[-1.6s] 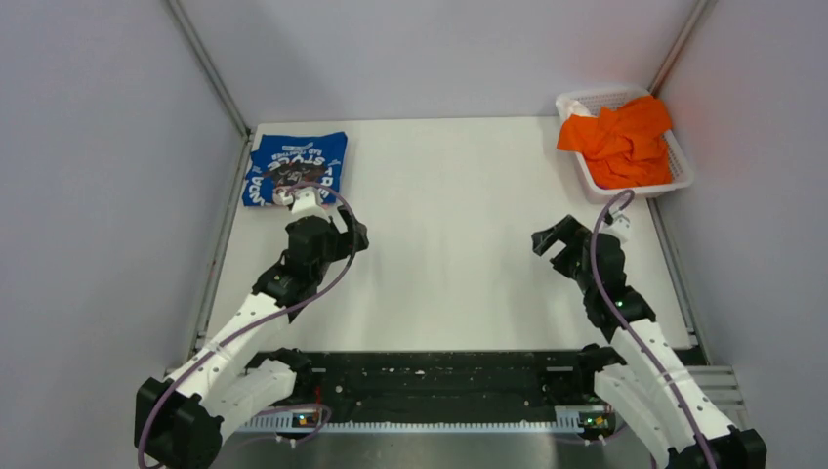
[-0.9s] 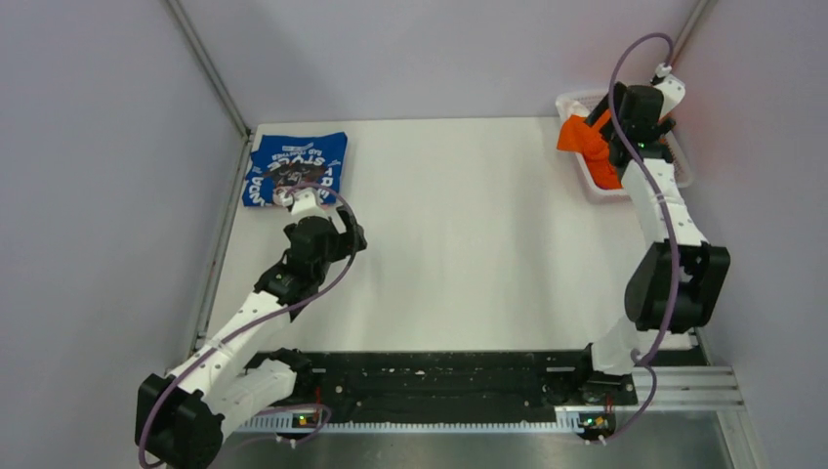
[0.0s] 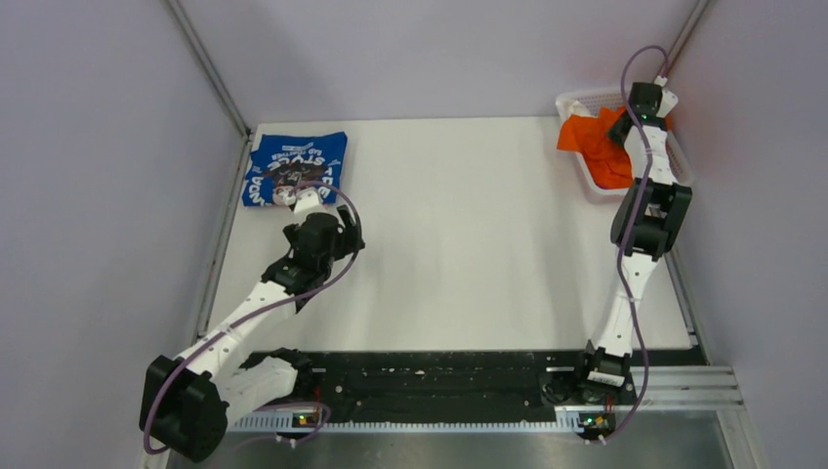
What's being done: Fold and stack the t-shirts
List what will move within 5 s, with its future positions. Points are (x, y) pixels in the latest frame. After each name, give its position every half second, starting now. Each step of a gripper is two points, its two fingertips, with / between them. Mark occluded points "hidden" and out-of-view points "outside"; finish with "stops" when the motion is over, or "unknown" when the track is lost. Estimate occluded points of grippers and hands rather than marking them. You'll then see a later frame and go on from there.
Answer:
orange t-shirt: (622, 143) (622, 143) (620, 139) (576, 124) (472, 102) (460, 170) (454, 225) (454, 225) (449, 227) (440, 233) (437, 234)
robot's left gripper: (320, 243)/(355, 231) (318, 243)/(353, 230) (315, 241)/(350, 227) (313, 240)/(347, 225) (311, 242)/(344, 225) (312, 248)/(344, 230) (336, 271)/(367, 255) (355, 251)/(375, 239) (372, 240)/(372, 240) (359, 253)/(359, 253) (356, 255)/(356, 255)
robot's right gripper: (612, 139)/(621, 146) (612, 146)/(617, 149) (615, 140)/(616, 140) (621, 33)/(622, 33) (496, 17)/(496, 17) (502, 178)/(514, 183) (503, 204)/(532, 207) (460, 247)/(489, 238) (452, 251)/(478, 241) (467, 249)/(485, 243) (461, 241)/(480, 236)

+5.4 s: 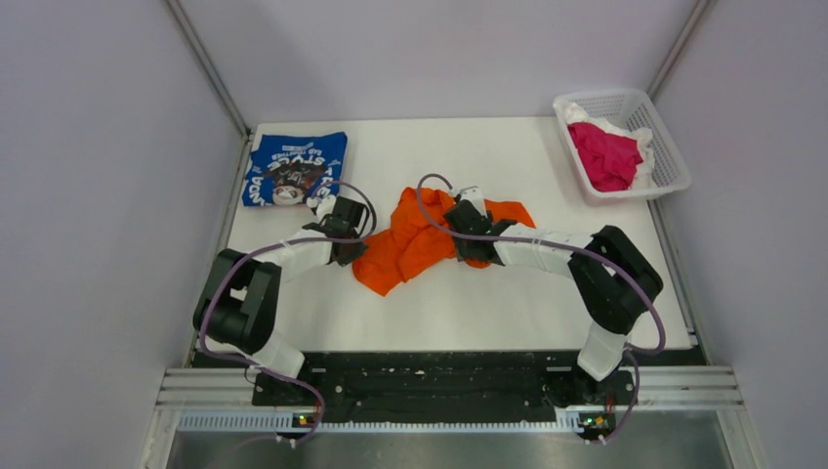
orange t-shirt: (437, 234) (436, 232) (435, 230) (438, 236) (442, 249) (446, 262) (446, 263) (445, 256) (438, 217) (438, 203) (427, 237)
robot's left gripper: (355, 255)/(355, 255) (352, 258)/(352, 258) (332, 223)/(332, 223) (268, 175)/(268, 175) (335, 241)/(335, 241) (338, 259)/(338, 259) (338, 259)/(338, 259) (336, 258)/(336, 258) (314, 196)/(314, 196) (236, 144)/(236, 144) (271, 136)/(271, 136)
robot's right gripper: (467, 249)/(485, 244) (487, 244)/(487, 244) (536, 195)/(536, 195) (598, 148)/(598, 148) (522, 247)/(541, 251) (491, 234)/(527, 231) (483, 238)/(505, 223) (498, 236)/(499, 236) (544, 149)/(545, 149) (614, 122)/(614, 122) (554, 166)/(555, 166)

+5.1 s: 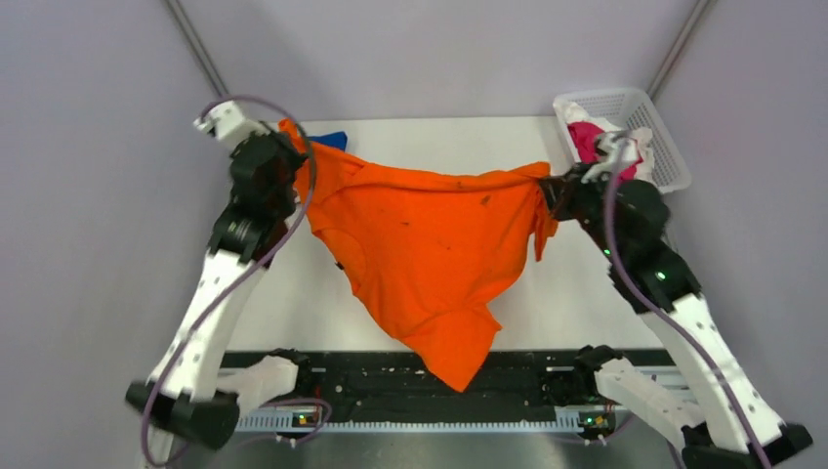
orange t-shirt: (424, 246) (420, 253) (420, 253) (425, 249) (439, 232) (440, 220) stops
robot's left gripper: (284, 135)/(284, 135) (335, 174)/(365, 161) (363, 242)/(396, 231) (362, 242)/(393, 229) (356, 210)/(384, 195) (371, 182)/(400, 171) (347, 217)/(383, 206) (345, 293)/(372, 284) (353, 296)/(368, 291) (363, 290)/(363, 290) (357, 287)/(357, 287)
robot's right gripper: (541, 177)/(542, 176) (508, 229)/(543, 234) (474, 224)/(506, 224) (472, 242)/(503, 246) (555, 238)/(584, 260) (558, 222)/(587, 243) (552, 230)/(584, 250) (549, 234)/(581, 253) (548, 232)/(580, 251) (547, 233)/(579, 252) (542, 256)/(576, 272)

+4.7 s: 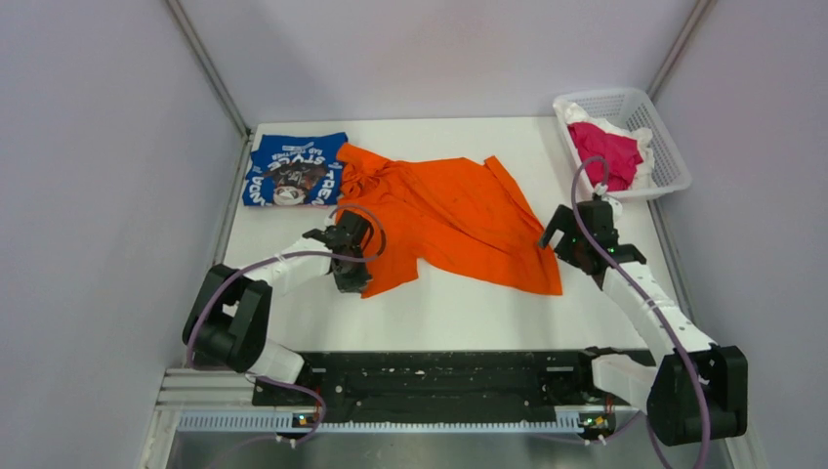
orange t-shirt: (440, 220) (440, 220) (440, 219) (440, 217) (444, 205) (448, 194) (449, 207) (444, 266) (439, 287) (445, 287) (445, 282)
robot's left gripper: (363, 290)/(363, 290) (356, 283)/(356, 283) (355, 283)/(355, 283) (354, 284)/(354, 284) (348, 277)/(348, 277) (309, 191)/(309, 191) (226, 122)/(226, 122) (194, 146)/(194, 146) (327, 127)/(327, 127) (364, 173)/(364, 173) (363, 162)/(372, 161)
robot's right gripper: (542, 240)/(576, 257) (545, 280)/(576, 294) (546, 286)/(567, 297) (549, 286)/(562, 292) (550, 278)/(551, 279) (580, 174)/(580, 174) (677, 125)/(677, 125) (724, 162)/(724, 162) (600, 180)/(601, 180) (562, 214)/(562, 215) (558, 192)/(563, 195)

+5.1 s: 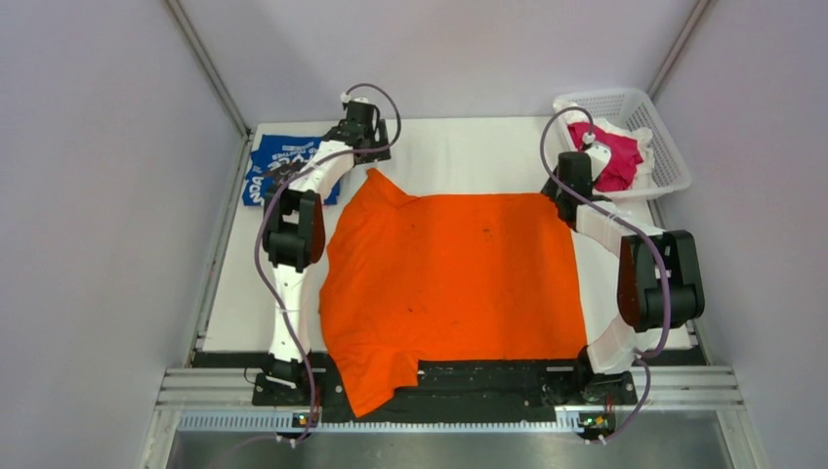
orange t-shirt: (445, 281) (445, 281) (445, 281) (445, 281) (445, 279) (445, 279) (445, 279) (445, 279) (445, 279) (445, 276) (440, 252)
robot's left gripper: (352, 161)/(381, 156) (366, 187)/(395, 176) (381, 193)/(408, 179) (393, 184)/(417, 169) (412, 159)/(431, 141) (401, 141)/(427, 125) (403, 184)/(431, 171) (423, 167)/(450, 154) (376, 210)/(408, 199) (366, 226)/(398, 218) (359, 198)/(388, 187)
robot's right gripper: (553, 185)/(569, 194) (515, 191)/(548, 201) (506, 208)/(537, 217) (506, 211)/(537, 220) (507, 213)/(539, 222) (510, 214)/(542, 223) (517, 208)/(550, 218) (521, 212)/(554, 223) (518, 219)/(551, 230) (510, 224)/(543, 234) (506, 204)/(538, 213)

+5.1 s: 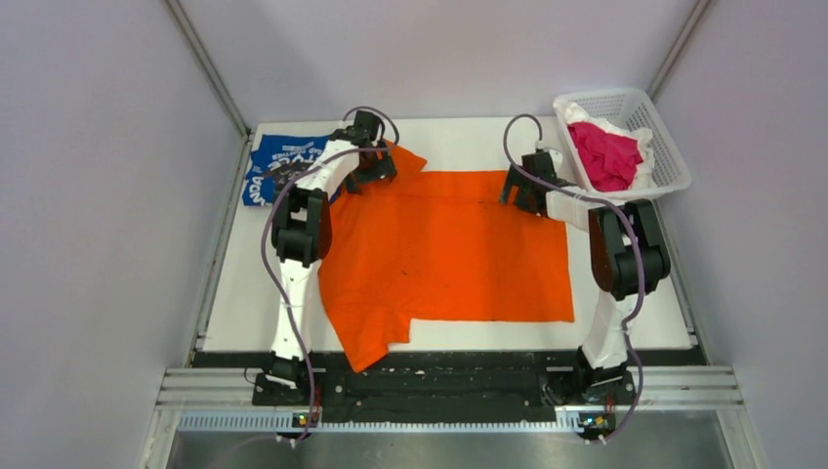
orange t-shirt: (439, 247) (441, 236) (441, 236) (441, 236) (441, 236) (441, 236) (441, 236) (442, 234) (444, 231) (445, 228) (447, 215)
robot's left gripper: (360, 193)/(388, 182) (367, 182)/(395, 171) (367, 209)/(402, 200) (341, 334)/(378, 328) (347, 352)/(368, 348) (362, 349)/(362, 349) (361, 342)/(361, 342) (366, 331)/(366, 331) (373, 316)/(373, 316) (378, 276)/(378, 276) (377, 230)/(377, 230)
robot's right gripper: (506, 200)/(538, 210) (508, 192)/(540, 201) (529, 207)/(562, 222) (545, 218)/(576, 239) (548, 218)/(578, 240) (555, 228)/(583, 253) (562, 276)/(586, 301) (554, 298)/(569, 315) (560, 303)/(562, 307) (563, 285)/(563, 285) (560, 249)/(561, 249)

